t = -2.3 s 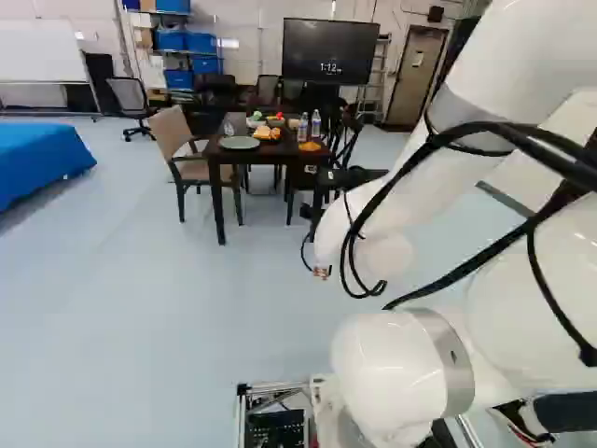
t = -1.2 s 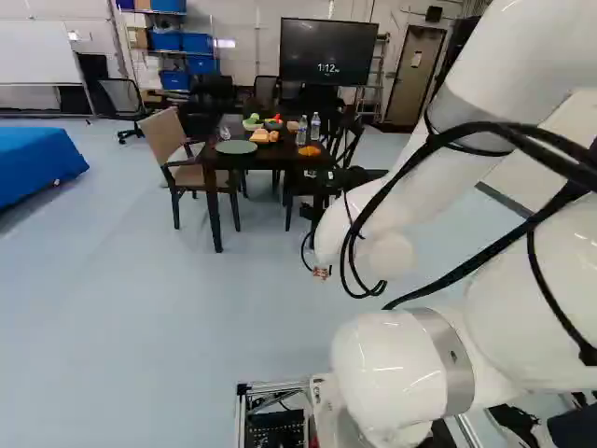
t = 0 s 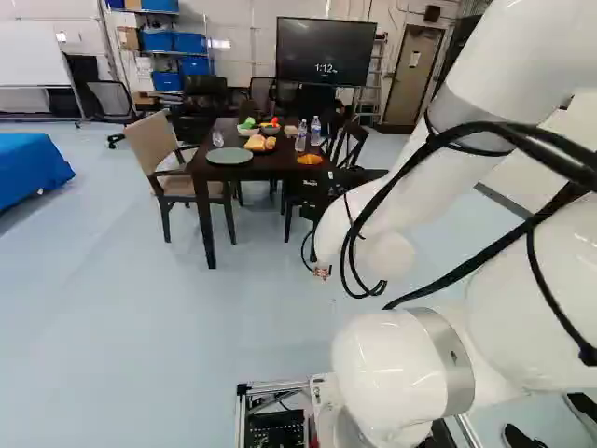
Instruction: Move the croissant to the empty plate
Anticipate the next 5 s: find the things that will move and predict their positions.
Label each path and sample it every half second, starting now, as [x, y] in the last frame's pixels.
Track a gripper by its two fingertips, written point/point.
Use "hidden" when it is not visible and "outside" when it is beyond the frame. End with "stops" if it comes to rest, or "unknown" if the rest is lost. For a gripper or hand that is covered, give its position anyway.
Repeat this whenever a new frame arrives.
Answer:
golden croissant: [310, 160] [310, 164] [310, 169] [312, 175] [308, 181] [299, 189] [304, 197] [311, 206] stops
robot's right gripper: [308, 206]/[348, 205] [308, 206]/[348, 205] [308, 206]/[348, 205] [308, 206]/[348, 205] [308, 206]/[348, 205] [308, 206]/[348, 205] [308, 206]/[348, 205] [308, 206]/[348, 205] [308, 206]/[348, 205] [307, 195]/[346, 195] [298, 187]/[337, 187]

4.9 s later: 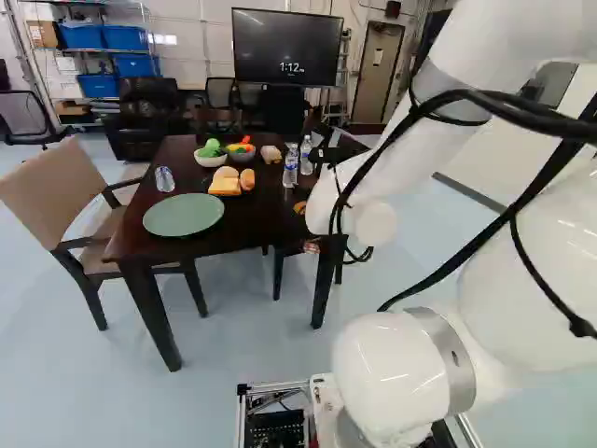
robot's right gripper: [300, 188]/[339, 188] [298, 184]/[335, 185] [296, 181]/[332, 184] [294, 179]/[329, 183] [293, 177]/[329, 184] [294, 178]/[329, 187] [294, 179]/[330, 189] [295, 179]/[330, 191] [298, 181]/[333, 193] [298, 179]/[333, 195] [300, 177]/[331, 198]

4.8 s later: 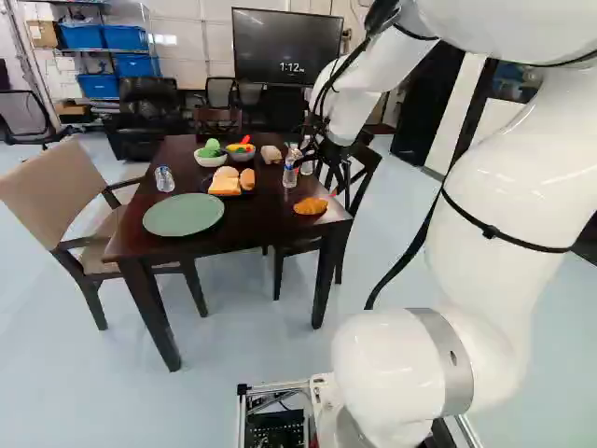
robot's right gripper: [299, 177]/[331, 197] [302, 175]/[329, 201] [305, 174]/[325, 203] [305, 173]/[324, 202] [303, 174]/[322, 202] [301, 177]/[321, 204] [306, 181]/[326, 207] [314, 184]/[333, 210] [314, 184]/[334, 211] [313, 193]/[332, 218] [313, 194]/[332, 219]

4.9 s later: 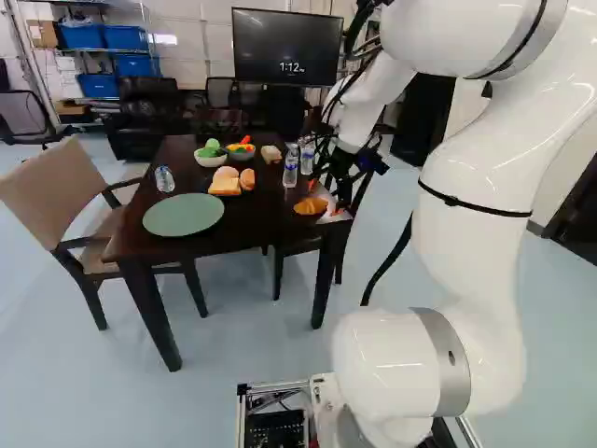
golden croissant: [311, 206] [311, 206] [311, 206] [311, 206] [311, 206] [310, 206] [310, 206] [310, 206] [310, 206] [311, 202] [312, 193]
robot's right gripper: [313, 194]/[332, 219] [311, 192]/[330, 216] [307, 190]/[326, 214] [306, 193]/[325, 216] [306, 194]/[324, 216] [308, 199]/[321, 215] [309, 202]/[319, 214] [309, 201]/[319, 214] [309, 202]/[318, 214] [309, 197]/[319, 210] [310, 188]/[320, 201]

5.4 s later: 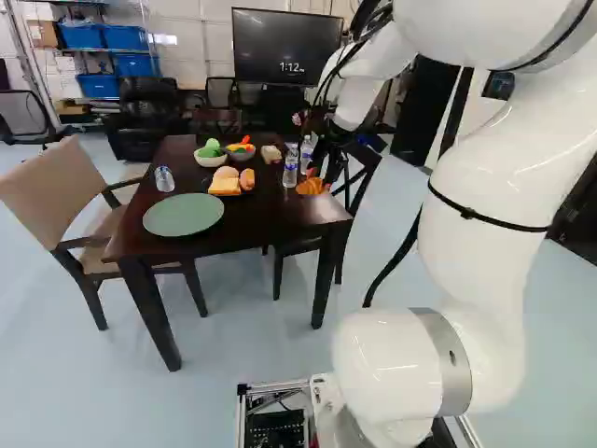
golden croissant: [312, 187] [298, 176] [284, 170] [268, 169] [253, 169] [236, 170] [220, 173] [206, 182] [193, 192] [190, 198] [195, 205]
robot's right gripper: [311, 181]/[321, 194] [298, 169]/[308, 183] [283, 163]/[294, 176] [267, 163]/[279, 176] [251, 163]/[264, 176] [235, 163]/[249, 176] [219, 166]/[233, 178] [204, 177]/[219, 188] [189, 187]/[204, 198] [186, 192]/[202, 203] [180, 183]/[211, 204]

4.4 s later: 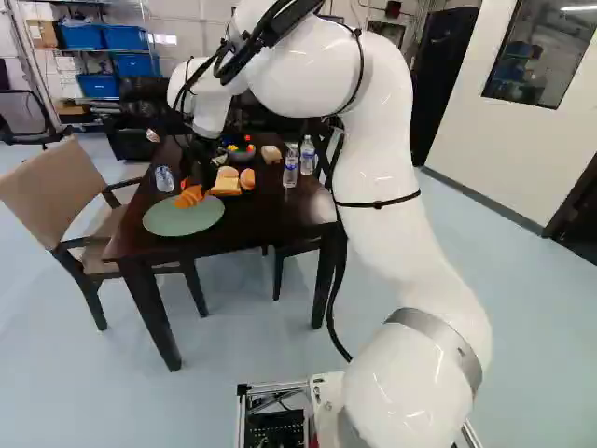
robot's right gripper: [186, 192]/[202, 203] [181, 186]/[208, 204] [178, 176]/[210, 198] [183, 167]/[215, 190] [195, 159]/[228, 185] [206, 159]/[240, 187] [224, 161]/[257, 190] [242, 162]/[274, 192] [261, 162]/[290, 193] [275, 163]/[302, 194] [277, 164]/[304, 196]

